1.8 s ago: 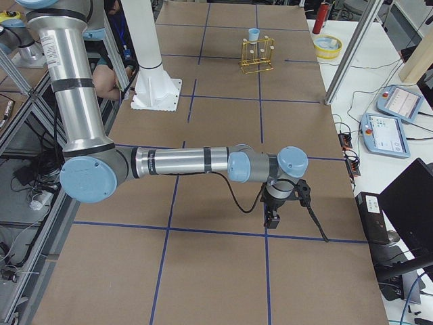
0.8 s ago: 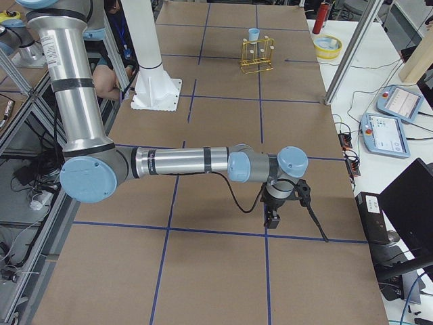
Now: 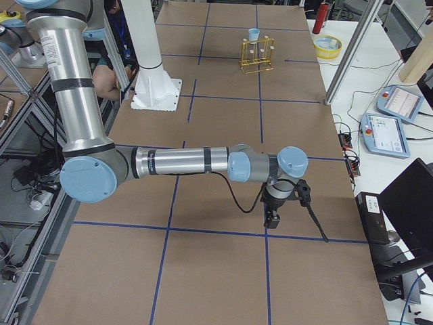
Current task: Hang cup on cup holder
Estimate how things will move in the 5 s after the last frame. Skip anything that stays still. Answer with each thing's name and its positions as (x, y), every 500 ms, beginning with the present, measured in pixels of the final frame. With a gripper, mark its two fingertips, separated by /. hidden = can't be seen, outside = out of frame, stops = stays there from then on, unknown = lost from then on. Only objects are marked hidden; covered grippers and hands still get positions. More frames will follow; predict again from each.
robot's left gripper: outside outside outside outside (257, 1)/(256, 8) (258, 11)/(258, 17) (253, 18)/(252, 24) (249, 22)/(250, 28) (249, 26)/(250, 32) (250, 27)/(251, 33) (251, 29)/(252, 35)

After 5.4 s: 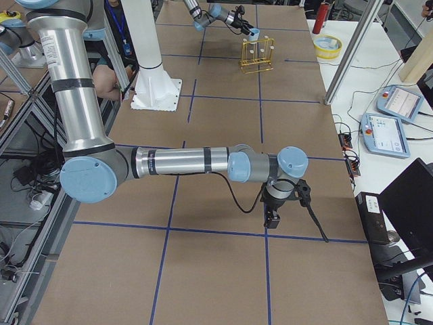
light blue cup: (254, 35) (254, 35) (254, 35) (254, 35) (254, 35) (255, 35) (255, 35) (255, 33) (256, 32) (253, 24) (250, 18)
robot's left gripper: (251, 31)/(252, 37) (252, 34)/(252, 41) (250, 37)/(251, 44) (250, 38)/(250, 45) (252, 37)/(253, 44) (254, 38)/(255, 45) (254, 40)/(255, 46) (254, 41)/(255, 46) (255, 40)/(256, 44) (254, 32)/(254, 37) (251, 23)/(250, 29)

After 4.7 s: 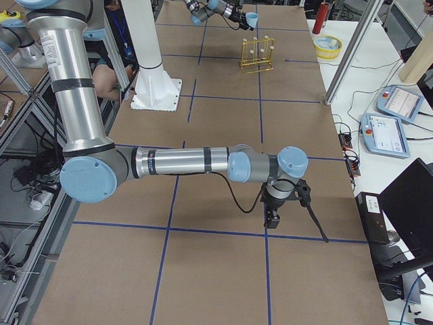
light blue cup: (252, 20) (249, 17) (250, 15) (250, 12) (248, 13) (247, 12) (245, 12) (244, 18) (243, 23) (242, 27) (243, 31)
robot's left gripper: (253, 27)/(252, 32) (251, 23)/(249, 30) (253, 17)/(250, 27) (256, 9)/(252, 19) (253, 6)/(251, 14) (252, 3)/(250, 8) (250, 7)/(248, 8) (249, 15)/(248, 16) (248, 20)/(247, 21) (247, 24)/(246, 25) (247, 27)/(247, 28)

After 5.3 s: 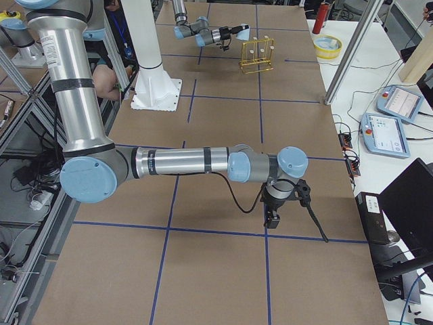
light blue cup: (243, 32) (243, 36) (244, 39) (244, 42) (245, 45) stops
robot's left gripper: (248, 29)/(247, 29) (248, 33)/(247, 33) (248, 36)/(247, 36) (247, 36)/(246, 37) (247, 34)/(246, 35) (245, 22)/(244, 25) (243, 10)/(244, 20) (243, 9)/(243, 24) (242, 17)/(241, 30) (240, 24)/(239, 30) (244, 27)/(242, 30)

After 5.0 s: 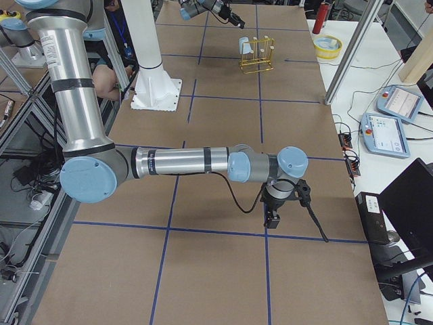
robot's left gripper: (243, 27)/(242, 30) (246, 24)/(244, 30) (245, 20)/(242, 26) (252, 5)/(247, 13) outside/(243, 4) outside stops

